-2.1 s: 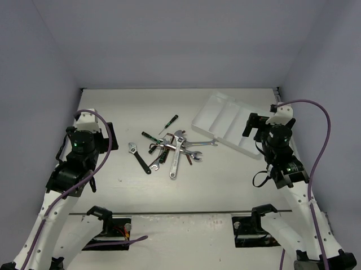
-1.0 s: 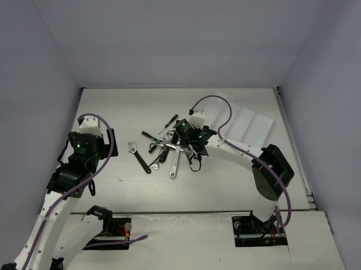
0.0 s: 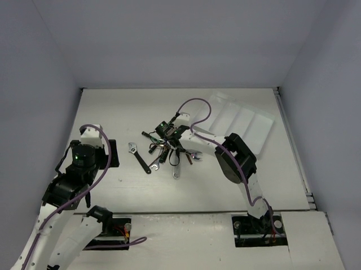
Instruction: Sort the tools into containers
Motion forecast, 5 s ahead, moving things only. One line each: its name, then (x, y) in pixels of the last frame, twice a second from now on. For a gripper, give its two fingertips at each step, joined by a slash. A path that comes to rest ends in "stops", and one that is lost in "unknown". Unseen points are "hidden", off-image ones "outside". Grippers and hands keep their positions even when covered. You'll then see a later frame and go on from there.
silver adjustable wrench: (177, 154) (178, 152) (176, 152) (176, 153) (178, 154) (180, 153) (180, 150) (179, 150) (179, 149) (179, 148) (178, 145)

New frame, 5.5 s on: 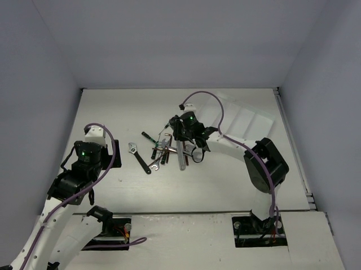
silver adjustable wrench: (178, 142) (182, 131) (198, 119) (210, 113) (211, 115) (210, 114) stops
black-handled adjustable wrench: (139, 158) (139, 158) (139, 158) (139, 158) (139, 158) (139, 158) (139, 158) (139, 158) (140, 158) (142, 154) (143, 147)
robot's left gripper: (93, 154)/(117, 153) (93, 154)/(117, 153) (93, 154)/(117, 153) (91, 158)/(115, 156) (90, 160)/(114, 157) (95, 159)/(118, 156) (111, 155)/(131, 148) (126, 155)/(141, 149) (132, 159)/(144, 152) (137, 155)/(140, 154) (137, 142)/(141, 140)
robot's right gripper: (174, 133)/(179, 133) (180, 123)/(185, 123) (203, 109)/(207, 111) (212, 102)/(216, 104) (214, 102)/(217, 104) (210, 96)/(218, 103) (217, 90)/(229, 96) (226, 120)/(240, 125) (229, 131)/(243, 134) (224, 135)/(238, 137) (195, 133)/(208, 131)

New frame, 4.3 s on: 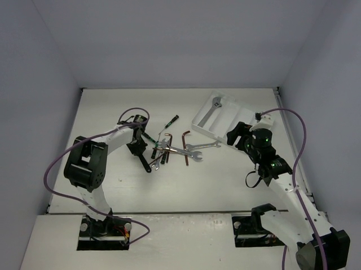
black-handled adjustable wrench: (141, 157) (143, 149) (148, 141) (157, 136) (165, 133) (174, 130) (208, 111) (207, 110) stops
robot's left gripper: (138, 154)/(140, 153) (135, 146)/(138, 145) (145, 135)/(148, 134) (154, 128)/(156, 126) (162, 131)/(165, 129) (149, 131)/(165, 124) (124, 144)/(144, 139) (118, 155)/(138, 150) (117, 157)/(138, 152) (120, 149)/(141, 147) (119, 149)/(140, 148)
robot's right gripper: (228, 133)/(242, 137) (205, 134)/(219, 133) (175, 137)/(187, 133) (159, 141)/(170, 136) (161, 137)/(163, 136) (172, 132)/(174, 132) (207, 111)/(209, 111) (205, 105)/(209, 108) (205, 106)/(214, 110) (177, 143)/(188, 135) (175, 159)/(182, 150)

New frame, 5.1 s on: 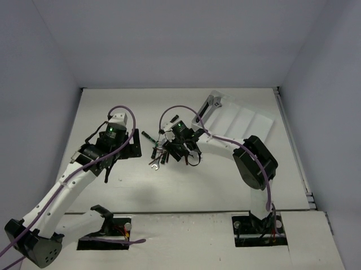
large open-end wrench: (180, 151) (180, 151) (181, 148) (192, 139) (217, 125) (244, 114) (256, 127) (255, 134) stops
robot's left gripper: (117, 151)/(139, 149) (118, 152)/(139, 150) (119, 152)/(140, 151) (120, 153)/(141, 151) (120, 154)/(141, 152) (119, 157)/(140, 155) (121, 158)/(141, 156) stops
robot's right gripper: (174, 157)/(182, 149) (175, 156)/(180, 150) (179, 154)/(182, 151) (185, 144)/(188, 141) (228, 117)/(232, 118) (245, 115)/(249, 117) (256, 127)/(259, 129) (251, 128)/(260, 132) (194, 134)/(204, 126) (197, 148)/(204, 138) (197, 153)/(203, 143)

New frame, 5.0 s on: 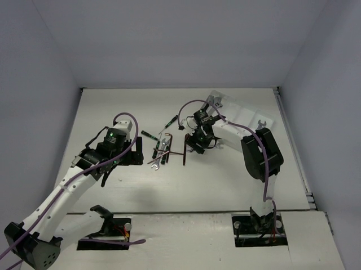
medium open-end wrench: (205, 148) (205, 149) (203, 156) (202, 159) (200, 161) (206, 158) (223, 153) (249, 165) (258, 179) stops
robot's right gripper: (198, 153)/(203, 143) (195, 154)/(199, 146) (193, 155)/(197, 153) (194, 158)/(199, 156) (196, 162)/(201, 159) (197, 161)/(199, 160) (218, 148)/(221, 147) (244, 135)/(246, 135) (247, 146)/(258, 147) (249, 150)/(262, 155) (246, 160)/(257, 168)

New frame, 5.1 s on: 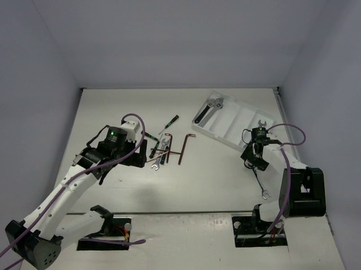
medium open-end wrench: (259, 180) (258, 180) (210, 165) (186, 157) (195, 164) (197, 167) (197, 167) (197, 167) (197, 168) (203, 163) (217, 148)
large copper hex key: (184, 147) (184, 147) (184, 147) (170, 144) stops
thin copper hex key: (157, 156) (157, 156) (157, 156) (153, 153) (150, 148) stops
small copper hex key: (165, 151) (165, 151) (165, 151) (148, 146) (144, 146) stops
green and black screwdriver: (156, 147) (156, 147) (156, 147) (153, 145) (150, 141) stops
robot's left gripper: (126, 155)/(145, 159) (126, 155)/(146, 159) (125, 155)/(145, 159) (118, 155)/(138, 159) stops
robot's right gripper: (246, 160)/(258, 168) (247, 162)/(254, 167) (202, 153)/(205, 154) (175, 146)/(182, 145) (183, 153)/(191, 148) (186, 156)/(194, 150) (188, 162)/(196, 156) (190, 167)/(196, 162) (192, 166)/(193, 164) (196, 161)/(198, 159) (228, 133)/(231, 133)

